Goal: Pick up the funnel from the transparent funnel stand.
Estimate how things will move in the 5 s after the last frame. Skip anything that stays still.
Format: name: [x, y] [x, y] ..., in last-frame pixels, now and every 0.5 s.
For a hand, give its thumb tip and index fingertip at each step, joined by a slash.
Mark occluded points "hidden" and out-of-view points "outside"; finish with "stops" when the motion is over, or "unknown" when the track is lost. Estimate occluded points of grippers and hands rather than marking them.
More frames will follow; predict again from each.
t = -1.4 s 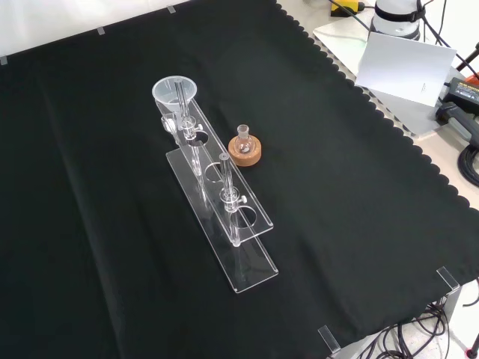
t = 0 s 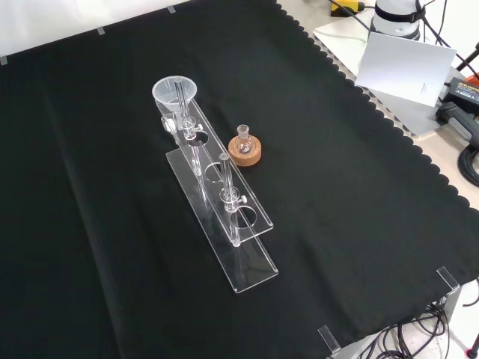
white five-fingered robot hand: outside outside outside [203, 45]/[140, 37] [210, 62]/[140, 60] [216, 78]/[141, 82] [216, 88]/[143, 95] [210, 96]/[139, 105] stops

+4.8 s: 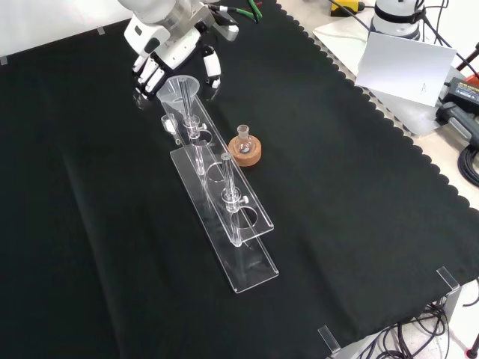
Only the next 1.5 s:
white five-fingered robot hand: [210, 99]/[142, 108] [207, 94]/[142, 104] [207, 95]/[144, 105] [211, 95]/[152, 96]

